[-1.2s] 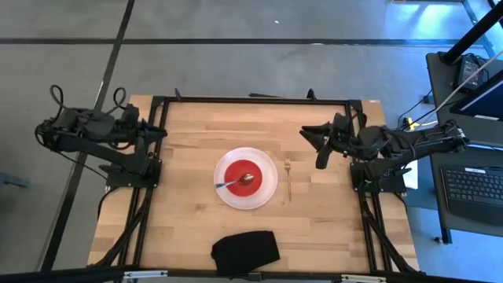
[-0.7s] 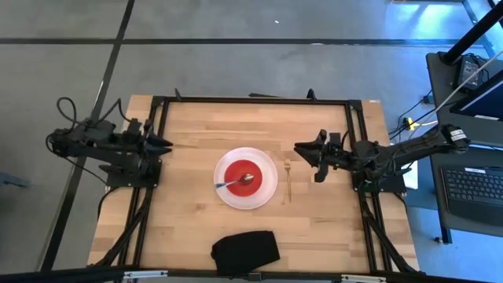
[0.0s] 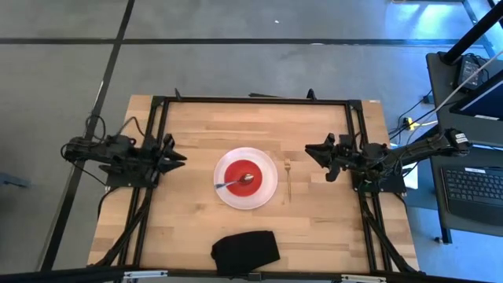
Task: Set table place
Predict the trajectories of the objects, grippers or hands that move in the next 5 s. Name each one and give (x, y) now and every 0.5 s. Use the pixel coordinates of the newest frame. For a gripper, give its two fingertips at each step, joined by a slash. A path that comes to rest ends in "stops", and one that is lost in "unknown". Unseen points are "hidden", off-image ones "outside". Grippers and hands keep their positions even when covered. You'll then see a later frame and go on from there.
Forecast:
robot's left gripper: (186, 159)/(184, 163) (191, 164)/(190, 167) (195, 168)/(193, 173) stops
robot's right gripper: (306, 150)/(306, 147) (310, 149)/(310, 146) (309, 150)/(309, 147) (306, 163)/(305, 160) (312, 162)/(311, 158) (318, 164)/(317, 160) (314, 169)/(313, 165) (311, 174)/(311, 171) (313, 162)/(313, 158) (314, 160)/(313, 156) (321, 137)/(322, 136)

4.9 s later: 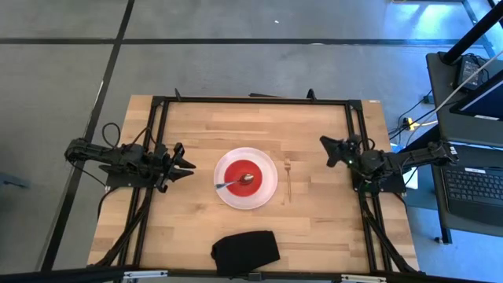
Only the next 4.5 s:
robot's right gripper: (319, 139)/(321, 138) (314, 157)/(315, 153) (315, 171)/(314, 168) stops

